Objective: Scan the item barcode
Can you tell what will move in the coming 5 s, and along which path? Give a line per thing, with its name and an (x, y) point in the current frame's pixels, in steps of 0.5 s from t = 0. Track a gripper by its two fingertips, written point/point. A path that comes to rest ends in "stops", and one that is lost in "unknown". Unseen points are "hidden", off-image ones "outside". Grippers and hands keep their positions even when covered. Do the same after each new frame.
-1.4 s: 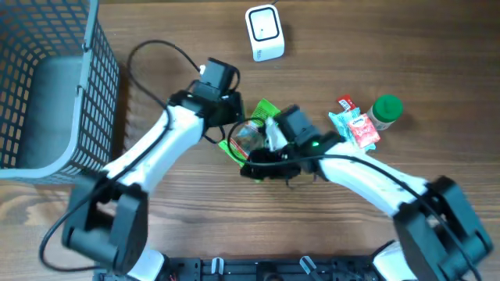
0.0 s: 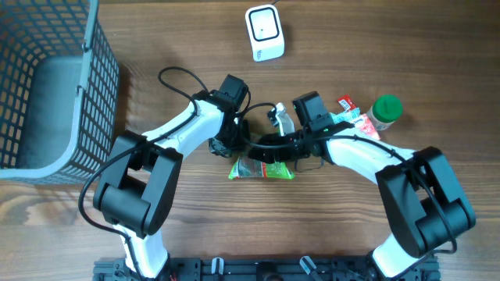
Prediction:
green snack bag: (262, 159) (280, 117) (264, 17) (273, 15) (277, 20) (310, 50) (322, 137) stops
left gripper: (247, 148)/(228, 155) (190, 61)/(198, 88) (194, 55)/(204, 84) stops
right gripper: (252, 155)/(255, 145) (283, 127)/(287, 120) (275, 28)/(280, 22) (267, 13)/(275, 12) (275, 24)/(282, 20) (310, 64)/(312, 52) (309, 124)/(303, 99) (305, 114)/(302, 84) (306, 112)/(305, 82) (406, 143)/(470, 141) (366, 141)/(414, 136)

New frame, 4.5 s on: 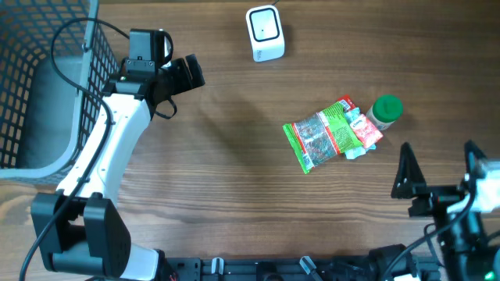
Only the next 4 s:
left gripper: (194, 55)/(204, 84) (194, 55)/(204, 84) (189, 55)/(198, 86) (178, 55)/(185, 92) (63, 168)/(123, 171) (85, 146)/(142, 157) (99, 143)/(153, 152) (112, 146)/(162, 149) (125, 149)/(171, 146)
right gripper: (406, 143)/(470, 141) (366, 141)/(414, 136) (349, 145)/(393, 140) stops

